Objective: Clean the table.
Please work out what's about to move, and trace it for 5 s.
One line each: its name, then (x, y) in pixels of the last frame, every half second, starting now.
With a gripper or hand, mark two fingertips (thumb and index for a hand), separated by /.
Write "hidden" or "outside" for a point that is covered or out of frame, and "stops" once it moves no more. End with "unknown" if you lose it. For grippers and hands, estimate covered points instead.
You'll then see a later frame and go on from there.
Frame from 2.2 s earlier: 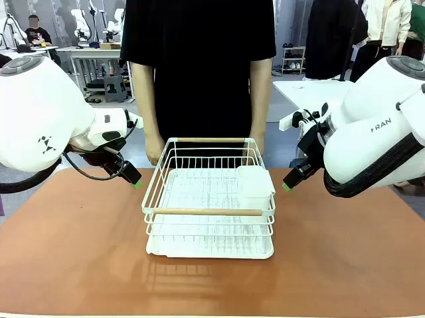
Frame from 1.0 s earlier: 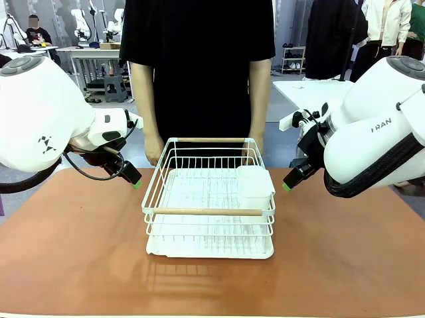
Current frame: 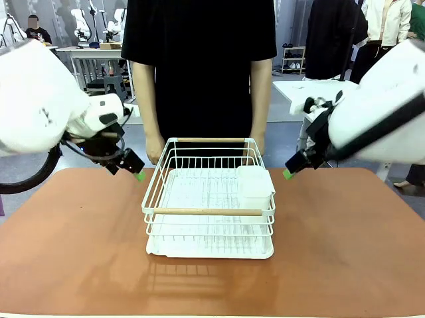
hand on the left: (163, 159)/(156, 164) (163, 159)/(157, 164) (163, 159)/(157, 164) (163, 160)/(157, 164) (163, 160)/(157, 165) (163, 160)/(156, 165) (163, 160)/(157, 165) (167, 161)/(161, 166) (173, 161)/(167, 166) (183, 160)/(177, 163) (182, 161)/(176, 164)
hand on the right: (252, 154)/(257, 159) (253, 154)/(258, 159) (253, 154)/(258, 159) (253, 155)/(258, 159) (253, 155)/(257, 160) (252, 155)/(257, 160) (250, 154)/(255, 158) (245, 151)/(249, 156) (244, 148)/(247, 153) (254, 148)/(258, 153) (255, 150)/(259, 156)
robot's left gripper: (141, 180)/(117, 172) (120, 137)/(104, 152) (69, 120)/(65, 146) (77, 117)/(72, 143) outside/(4, 144) outside stops
robot's right gripper: (313, 167)/(288, 175) (330, 144)/(314, 129) (358, 160)/(355, 130) (357, 155)/(353, 123) (421, 151)/outside outside stops

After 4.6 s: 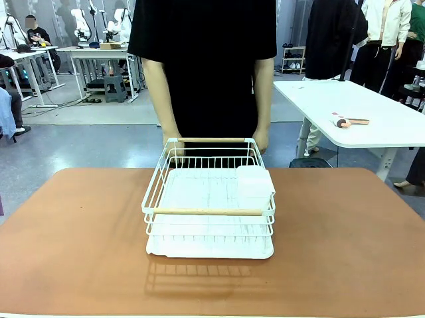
pink lint roller: (347, 121) (347, 121) (347, 121) (347, 121) (347, 121) (347, 121) (347, 121) (347, 121) (347, 121) (338, 120) (294, 112)
hand on the left: (183, 160)/(177, 163) (182, 161)/(176, 165) (187, 162)/(181, 166) (195, 163)/(189, 166) (204, 163)/(198, 166) (211, 161)/(205, 165) (214, 161)/(208, 165) (225, 160)/(219, 164) (231, 157)/(225, 162) (231, 150)/(226, 156) (236, 125)/(232, 133)
hand on the right: (255, 149)/(259, 154) (255, 150)/(259, 156) (257, 150)/(260, 156) (262, 148)/(265, 154) (272, 145)/(275, 151) (288, 135)/(294, 140) (305, 120)/(312, 123) (323, 103)/(331, 104) (336, 105)/(346, 107) (336, 115)/(345, 121) (295, 109)/(297, 117)

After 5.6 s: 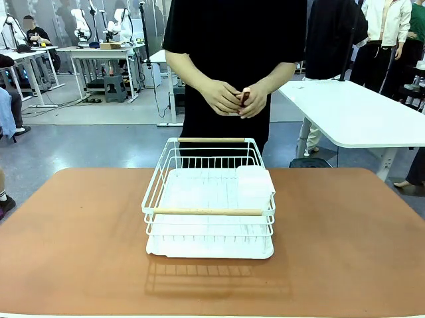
pink lint roller: (240, 103) (185, 95) (140, 93) (109, 101) (88, 102) (81, 98) (74, 101) (72, 104) (69, 104) (69, 109) (69, 109)
hand on the left: (242, 95)/(240, 105) (182, 90)/(182, 102) (134, 90)/(136, 102) (105, 95)/(108, 108) (86, 95)/(90, 109) (78, 92)/(84, 107) (72, 94)/(78, 109) (70, 97)/(76, 113) (68, 98)/(74, 113) (68, 103)/(74, 117) (68, 102)/(73, 117)
hand on the right: (245, 101)/(240, 113) (240, 120)/(241, 128) (244, 135)/(247, 142) (260, 145)/(261, 153) (274, 153)/(274, 160) (264, 156)/(266, 163) (254, 152)/(256, 158) (257, 153)/(261, 160) stops
robot's left gripper: outside outside outside outside outside (19, 52)/(18, 97) (20, 51)/(19, 96) (42, 60)/(32, 101) (47, 74)/(33, 111) (55, 83)/(39, 117) (54, 87)/(43, 112)

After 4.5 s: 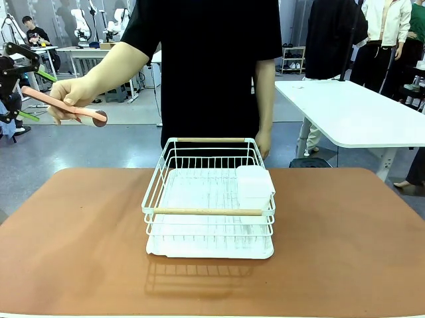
white wire dish rack: (209, 200) (209, 200) (209, 200) (209, 200) (209, 200) (209, 200) (209, 200) (210, 198) (223, 156) (216, 111) (207, 102)
pink lint roller: (69, 109) (69, 109) (68, 109) (68, 109) (68, 109) (68, 109) (68, 109) (68, 109) (68, 109) (76, 119) (82, 172)
hand on the left: (68, 103)/(74, 117) (68, 102)/(73, 117) (67, 101)/(72, 117) (66, 101)/(70, 118) (84, 109)/(83, 129) (164, 144)/(160, 152) (155, 159)/(153, 170) (158, 157)/(156, 173) (161, 132)/(158, 153) (168, 89)/(163, 115) (170, 83)/(166, 107)
hand on the right: (256, 153)/(260, 160) (256, 153)/(260, 159) (255, 153)/(259, 159) (254, 152)/(259, 159) (253, 151)/(258, 157) (256, 151)/(259, 160) (269, 152)/(267, 169) (263, 155)/(265, 172) (256, 127)/(261, 146) (256, 85)/(258, 108) (248, 81)/(249, 103)
robot's left gripper: (55, 83)/(39, 117) (54, 87)/(43, 112) (55, 97)/(51, 105) (54, 95)/(51, 103) (56, 97)/(52, 104) (56, 97)/(52, 104) (56, 97)/(52, 104) (56, 97)/(52, 104) (56, 97)/(52, 104) (65, 107)/(60, 115) (62, 150)/(57, 156)

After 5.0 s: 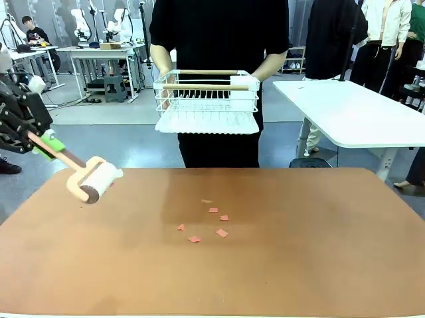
pink lint roller: (82, 172) (89, 173) (105, 182) (122, 192) (143, 196) (153, 200) (155, 201) (159, 206) (176, 209) (203, 209) (231, 209)
red paper scrap: (222, 233) (222, 233) (222, 233) (222, 233) (222, 233) (222, 233) (222, 233) (222, 233) (222, 233) (235, 232) (257, 232)
hand on the right: (248, 81)/(249, 103) (253, 81)/(253, 103) (247, 83)/(248, 105) (242, 84)/(242, 108) (242, 84)/(243, 108) (244, 84)/(245, 107) (245, 83)/(245, 106) (245, 82)/(245, 105) (242, 82)/(243, 104) (239, 82)/(240, 104) (237, 82)/(238, 104)
robot's left gripper: (62, 150)/(57, 156) (69, 153)/(64, 159) (80, 164)/(75, 169) (105, 180)/(100, 185) (133, 185)/(128, 189) (142, 187)/(138, 191) (143, 190)/(139, 194) (146, 195)/(141, 200) (164, 199)/(160, 203) (191, 201)/(187, 205) (222, 201)/(218, 205)

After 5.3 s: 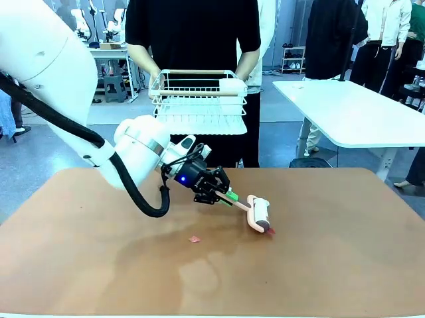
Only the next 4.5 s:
pink lint roller: (248, 209) (249, 198) (220, 194) (182, 206) (144, 218) (128, 226) (127, 231) (135, 231) (168, 230) (205, 230)
red paper scrap: hidden (256, 194) (230, 189) (193, 201) (156, 212) (142, 219) (143, 225) (157, 227) (185, 225) hidden
red paper scrap: (270, 231) (269, 223) (240, 220) (199, 233) (158, 247) (141, 255) (139, 259) (141, 257) (177, 258) hidden
hand on the left: (161, 82)/(157, 104) (163, 82)/(158, 105) (165, 83)/(159, 105) (166, 83)/(160, 106) stops
robot's left gripper: (236, 201)/(232, 205) (238, 189)/(234, 193) (206, 183)/(202, 188) (134, 189)/(131, 194) (116, 206)/(113, 210) (108, 215)/(105, 219) (111, 221)/(108, 225) (119, 221)/(115, 225) (151, 220)/(148, 225) (190, 219)/(187, 224)

